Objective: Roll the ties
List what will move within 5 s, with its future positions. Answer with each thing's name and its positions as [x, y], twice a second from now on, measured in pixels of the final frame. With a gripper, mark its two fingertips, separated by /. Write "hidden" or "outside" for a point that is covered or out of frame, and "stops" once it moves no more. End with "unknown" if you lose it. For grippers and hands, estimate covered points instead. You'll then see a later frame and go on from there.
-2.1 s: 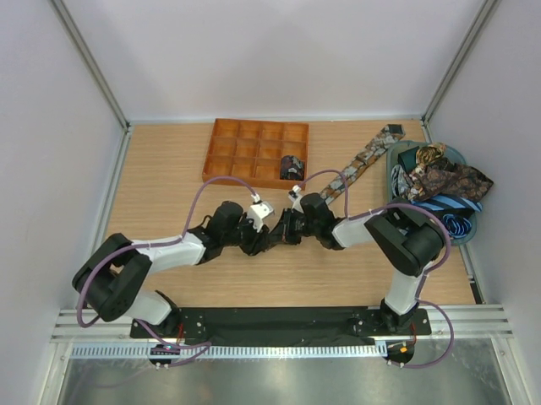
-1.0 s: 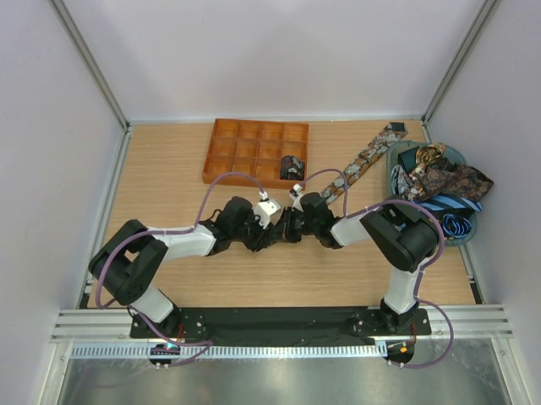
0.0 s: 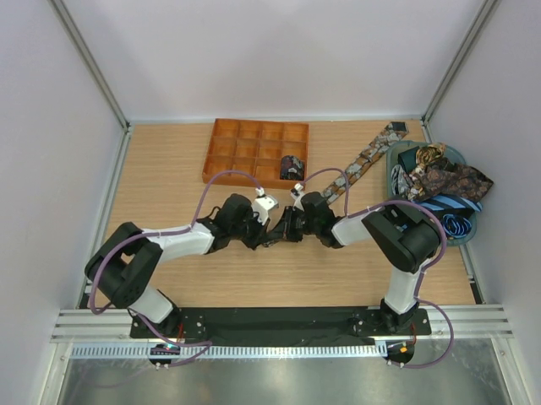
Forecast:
robot's left gripper: [267, 239]/[267, 240] [268, 244]/[268, 244] [268, 244]/[268, 244] [266, 243]/[267, 245] [260, 231]/[269, 241] [267, 232]/[274, 242] [270, 234]/[277, 245] [273, 236]/[276, 240] [278, 234]/[280, 238] [278, 236]/[280, 239] [276, 242]/[278, 244]
robot's right gripper: [268, 238]/[268, 238] [267, 237]/[270, 237] [272, 235]/[276, 236] [275, 235]/[275, 236] [275, 235]/[275, 235] [274, 236]/[274, 236] [273, 237]/[273, 237] [273, 234]/[275, 234] [286, 219]/[291, 221] [283, 253]/[291, 250] [254, 271]/[261, 260]

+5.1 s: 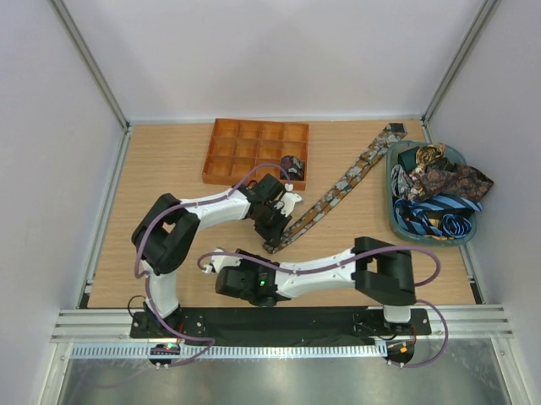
robot's left gripper: [276, 244]/[278, 246] [278, 246]/[280, 248] [275, 248]/[278, 250] [273, 248]/[278, 251] [274, 248]/[280, 254] [276, 252]/[282, 257] [278, 251]/[282, 255] [274, 242]/[286, 255] [270, 212]/[286, 226] [229, 190]/[259, 196] [220, 206]/[248, 207]
robot's right gripper: [252, 268]/[258, 256] [261, 260]/[264, 247] [266, 257]/[268, 245] [269, 252]/[269, 250] [269, 253]/[270, 248] [270, 254]/[271, 246] [273, 254]/[274, 249] [274, 254]/[275, 251] [268, 256]/[270, 253] [265, 257]/[268, 255] [273, 251]/[276, 250]

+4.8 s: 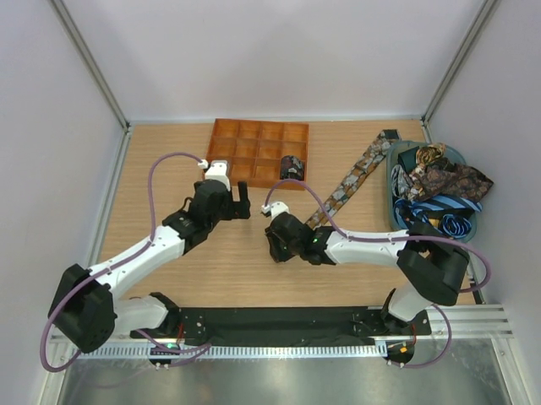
robot's left gripper: [220, 201]/[249, 202] [238, 215]/[262, 225] [265, 229]/[282, 251] [274, 233]/[289, 257] [278, 236]/[291, 257] [284, 246]/[290, 254] [283, 247]/[288, 253] [282, 244]/[290, 255] [283, 242]/[293, 256] [287, 245]/[290, 250] [276, 232]/[280, 235]
robot's right gripper: [271, 252]/[275, 250] [277, 247]/[280, 246] [280, 247]/[283, 247] [283, 246]/[285, 247] [283, 246]/[285, 246] [283, 245]/[286, 246] [285, 241]/[292, 242] [290, 246]/[292, 246] [290, 245]/[292, 246] [291, 240]/[297, 241] [301, 235]/[309, 234]

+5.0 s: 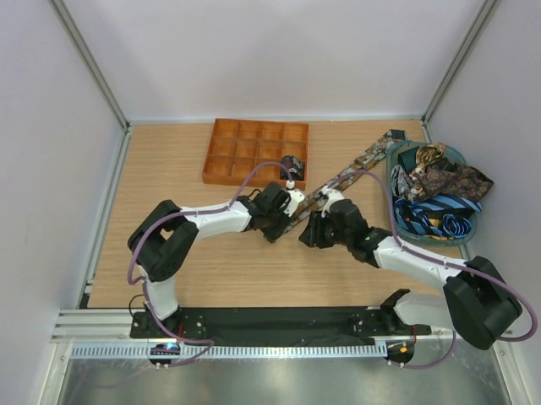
robot's left gripper: [276, 232]/[280, 235] [275, 236]/[279, 239] [274, 240]/[278, 243] [273, 241]/[277, 244] [272, 240]/[276, 243] [270, 240]/[275, 245] [267, 233]/[279, 243] [252, 193]/[273, 204] [203, 189]/[234, 185] [210, 196]/[238, 193] [241, 209]/[266, 220]
robot's right gripper: [299, 238]/[307, 237] [272, 266]/[282, 255] [254, 266]/[259, 250] [262, 252]/[266, 236] [264, 248]/[266, 236] [268, 244]/[268, 240] [270, 246]/[271, 242] [268, 252]/[270, 247] [270, 251]/[274, 247] [274, 245]/[278, 243] [279, 240]/[282, 239]

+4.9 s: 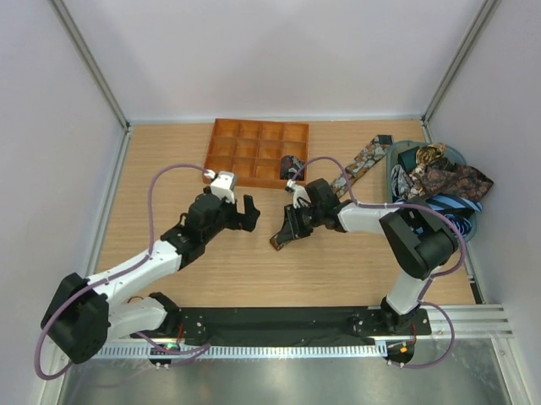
robot's left gripper: [233, 205]/[259, 212] [262, 221]/[280, 241] [270, 226]/[284, 246] [277, 230]/[287, 245] [280, 233]/[286, 242] [280, 234]/[285, 241] [280, 232]/[286, 240] [278, 229]/[287, 239] [281, 231]/[285, 236] [284, 226]/[289, 231] [284, 225]/[289, 230]
robot's right gripper: [278, 240]/[281, 239] [278, 240]/[281, 239] [278, 240]/[280, 239] [278, 239]/[280, 239] [277, 236]/[281, 236] [279, 231]/[288, 231] [282, 231]/[285, 231] [281, 233]/[283, 233] [284, 226]/[293, 226] [317, 220]/[329, 221] [302, 239]/[313, 234]

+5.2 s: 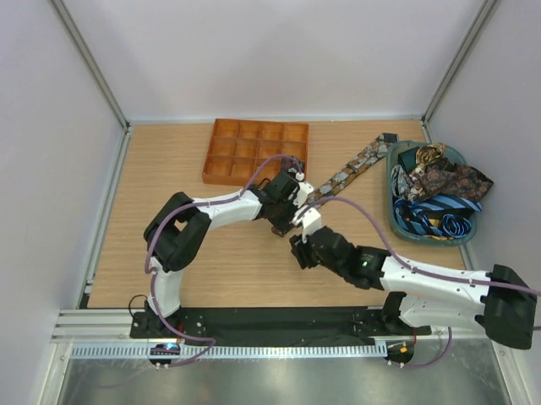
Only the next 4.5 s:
brown and grey floral tie: [341, 181] [341, 181] [339, 181] [337, 183] [336, 183] [336, 183] [334, 185] [330, 189] stops
robot's left gripper: [284, 225]/[289, 230] [285, 226]/[289, 230] [284, 228]/[289, 232] [281, 232]/[285, 236] [279, 233]/[284, 237] [277, 232]/[285, 238] [269, 216]/[285, 228] [253, 175]/[283, 186] [210, 178]/[241, 173] [211, 196]/[240, 194]
robot's right gripper: [292, 251]/[302, 242] [255, 267]/[263, 248] [264, 246]/[268, 230] [272, 241]/[275, 227] [277, 238]/[278, 228] [278, 237]/[278, 232] [277, 241]/[278, 236] [273, 247]/[275, 242] [272, 248]/[275, 243] [275, 242]/[279, 239]

